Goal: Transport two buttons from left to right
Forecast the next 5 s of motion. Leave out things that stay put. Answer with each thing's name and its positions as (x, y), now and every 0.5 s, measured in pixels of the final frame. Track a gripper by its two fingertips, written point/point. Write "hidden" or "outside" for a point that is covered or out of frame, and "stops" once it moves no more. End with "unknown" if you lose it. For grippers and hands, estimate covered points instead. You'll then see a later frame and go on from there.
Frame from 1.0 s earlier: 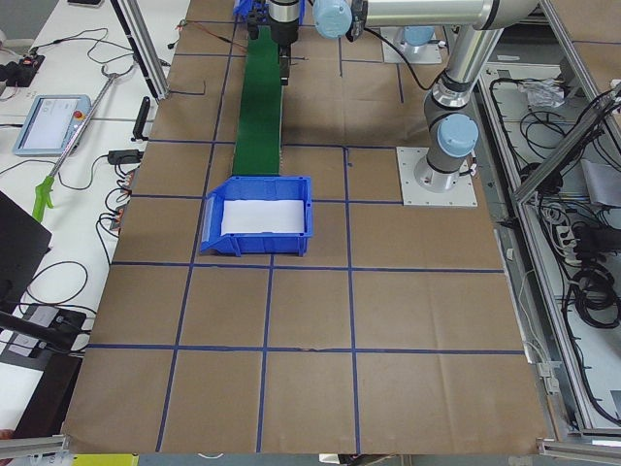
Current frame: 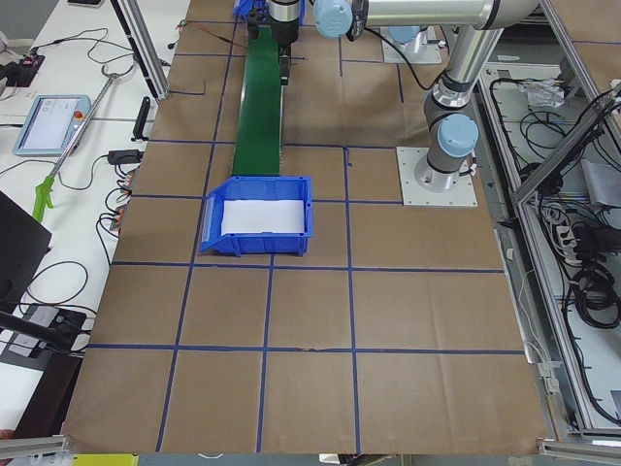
robot's right gripper: outside outside (265, 2)/outside outside outside outside outside outside outside stops

